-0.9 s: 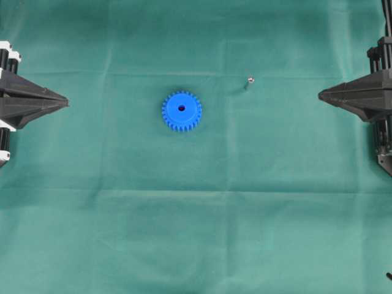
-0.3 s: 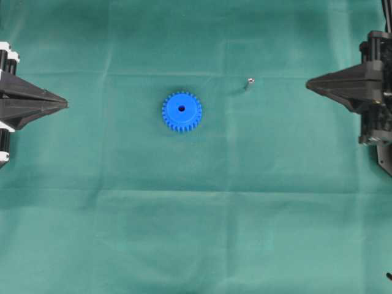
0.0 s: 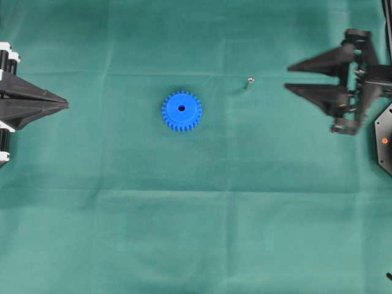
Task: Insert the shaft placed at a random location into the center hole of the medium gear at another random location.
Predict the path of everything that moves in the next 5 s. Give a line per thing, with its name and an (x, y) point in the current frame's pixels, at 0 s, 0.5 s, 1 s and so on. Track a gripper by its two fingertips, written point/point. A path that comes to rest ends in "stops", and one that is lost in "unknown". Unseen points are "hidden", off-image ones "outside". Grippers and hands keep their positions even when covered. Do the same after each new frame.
small metal shaft: (249, 84) (249, 84) (249, 84) (249, 84) (249, 80) (252, 72) (248, 70) (210, 88) (186, 100) (182, 105) (180, 104)
robot's right gripper: (279, 90)/(283, 62) (247, 92)/(257, 57) (238, 95)/(249, 65) (242, 82)/(244, 77) (242, 81)/(243, 76) (246, 67)/(248, 62) (244, 66)/(245, 61) (202, 86)/(203, 80) (174, 98)/(175, 93) (174, 101)/(175, 96) (173, 102)/(174, 97)

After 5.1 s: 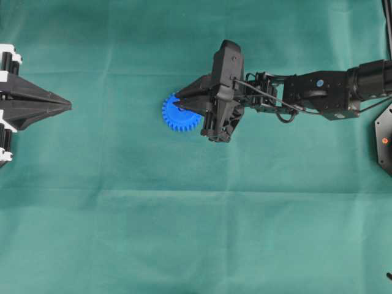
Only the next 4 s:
robot's right gripper: (172, 101)/(173, 96) (169, 97)/(170, 92) (168, 100)/(169, 95) (167, 97)/(168, 92) (170, 99)/(171, 94) (172, 103)/(173, 98) (174, 106)/(175, 101) (170, 114)/(175, 91) (171, 118)/(178, 84)

